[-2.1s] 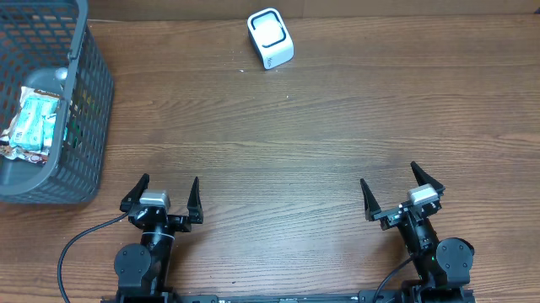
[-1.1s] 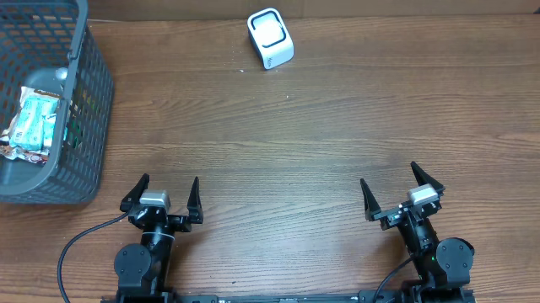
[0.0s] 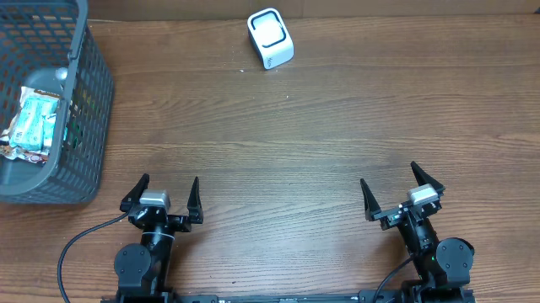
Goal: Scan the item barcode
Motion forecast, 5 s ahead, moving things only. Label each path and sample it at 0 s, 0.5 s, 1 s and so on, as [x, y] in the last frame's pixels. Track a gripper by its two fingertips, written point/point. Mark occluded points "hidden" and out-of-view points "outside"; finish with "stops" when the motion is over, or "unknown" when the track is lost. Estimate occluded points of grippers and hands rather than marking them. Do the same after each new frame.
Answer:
robot's left gripper: [149, 175]/[194, 179] [149, 175]/[194, 179] [149, 175]/[194, 179] [149, 175]/[194, 179] [149, 175]/[194, 179] [149, 175]/[194, 179] [149, 175]/[194, 179] [149, 175]/[194, 179] [149, 175]/[194, 179] [149, 175]/[194, 179] [148, 164]/[196, 173]

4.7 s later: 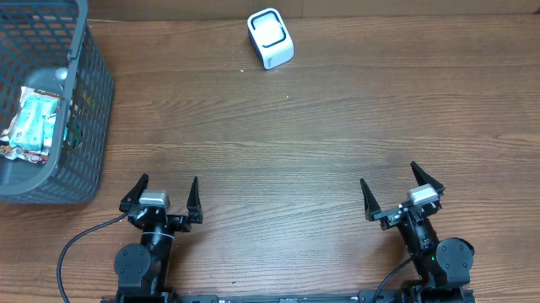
robot's left gripper: [149, 175]/[194, 178] [145, 161]/[197, 176] [108, 153]/[174, 170] [133, 99]/[189, 111] [180, 99]/[183, 99] [96, 49]/[103, 48] outside outside/[26, 99] [26, 137]/[63, 115] [48, 144]/[80, 124] [55, 143]/[83, 126]

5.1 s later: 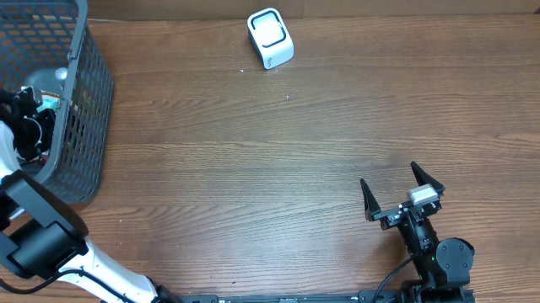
jar with green lid: hidden hidden hidden [28, 100] [24, 80] [95, 84] [193, 106] [254, 137] [282, 157] [297, 162] [312, 167]
small teal tissue pack: hidden hidden hidden [4, 77] hidden [87, 66] [178, 81] [255, 115] [285, 137] hidden hidden
robot's left gripper: [55, 141]/[84, 125] [56, 141]/[84, 127] [62, 141]/[80, 132] [41, 128]/[60, 117] outside [82, 89]/[105, 78] [182, 98]/[208, 99] [246, 128]/[270, 133] [271, 147]/[293, 154] [292, 154]/[312, 162] [310, 160]/[330, 169]

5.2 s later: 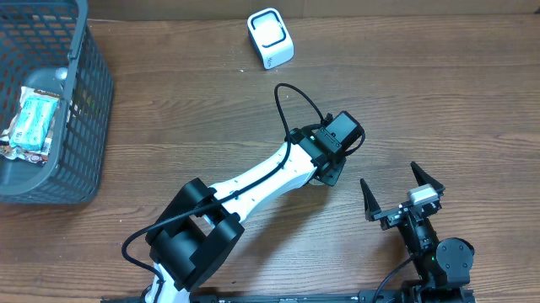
robot's left gripper: [310, 160]/[330, 169] [310, 160]/[330, 169] [303, 159]/[333, 174] [302, 142]/[339, 159] [253, 114]/[294, 121] [232, 110]/[273, 114] stops

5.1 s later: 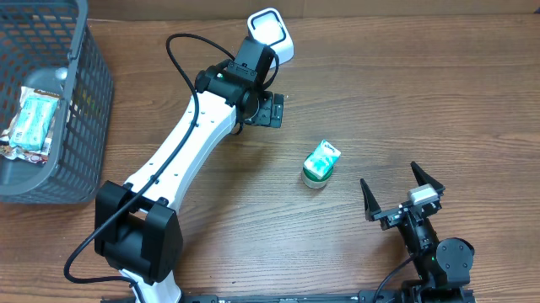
small teal tissue pack: [321, 159] [321, 159] [321, 159] [321, 159] [321, 159] [322, 159] [322, 159] [323, 159] [324, 156] [327, 147] hidden
robot's left gripper: [232, 110]/[273, 114] [232, 110]/[273, 114] [232, 110]/[273, 114] [233, 107]/[274, 111] [278, 123]/[298, 131] [303, 146]/[322, 160] [299, 147]/[319, 162] [304, 158]/[319, 168] [315, 159]/[316, 160] [291, 143]/[292, 144] [237, 146]/[238, 146]

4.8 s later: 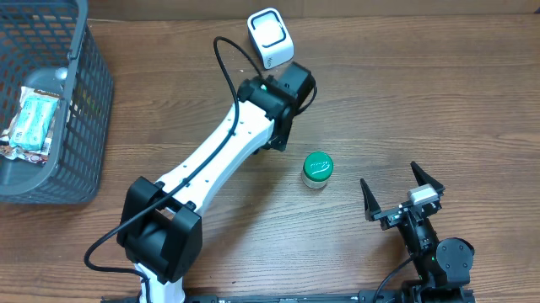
small teal tissue pack: hidden [231, 149] [232, 153] [233, 156] [233, 156] [233, 156] [233, 157] [229, 163] hidden hidden [235, 172]
robot's left gripper: [256, 137]/[256, 137] [223, 160]/[224, 160] [221, 163]/[222, 164] [223, 165]/[226, 166] [221, 165]/[229, 168] [223, 167]/[228, 169] [228, 165]/[228, 165] [224, 172]/[224, 172] [226, 174]/[231, 177] [221, 173]/[234, 180] [223, 164]/[250, 170]

